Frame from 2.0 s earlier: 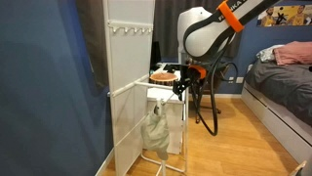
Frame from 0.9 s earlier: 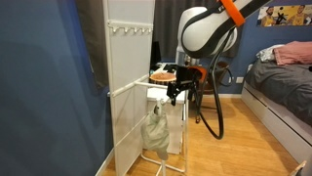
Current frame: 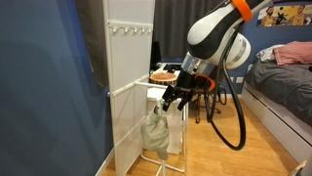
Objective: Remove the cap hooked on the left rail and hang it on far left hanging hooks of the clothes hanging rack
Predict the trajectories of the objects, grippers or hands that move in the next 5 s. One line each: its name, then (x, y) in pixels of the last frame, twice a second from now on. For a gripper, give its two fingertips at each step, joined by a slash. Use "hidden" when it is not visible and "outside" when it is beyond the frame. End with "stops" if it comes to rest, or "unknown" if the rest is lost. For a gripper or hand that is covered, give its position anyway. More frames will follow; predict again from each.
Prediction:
khaki baseball cap: (156, 132) (156, 132) (156, 132) (155, 132) (152, 132) (153, 131) (156, 129) (155, 120) (149, 109) (139, 96) (134, 88)
gripper: (179, 110)/(165, 110) (179, 111)/(166, 112) (177, 115)/(163, 115) (171, 118)/(157, 117) (164, 121)/(159, 120) (164, 121)/(162, 121) (166, 113)/(164, 113) (165, 100)/(163, 100) (154, 86)/(153, 86) (142, 74)/(140, 74) (135, 64)/(134, 64)

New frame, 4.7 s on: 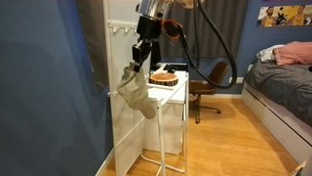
khaki baseball cap: (135, 90) (134, 86) (133, 82) (128, 67) (125, 56) (125, 56) (122, 59) (121, 61) (122, 61) stops
gripper: (138, 70)/(137, 71) (135, 63)/(134, 64) (136, 64)/(136, 65) (132, 44)/(133, 45) (123, 30)/(123, 31) (122, 29)/(122, 30) (122, 37)/(122, 37) (123, 39)/(122, 40) (124, 35)/(123, 39) (124, 31)/(120, 38) (124, 31)/(121, 37)

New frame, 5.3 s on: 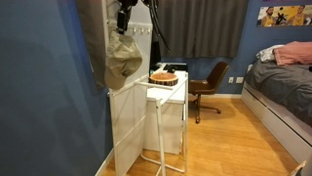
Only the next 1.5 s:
gripper: (124, 30)/(121, 36) (125, 28)/(122, 33) (126, 16)/(121, 22) (140, 3)/(135, 4)

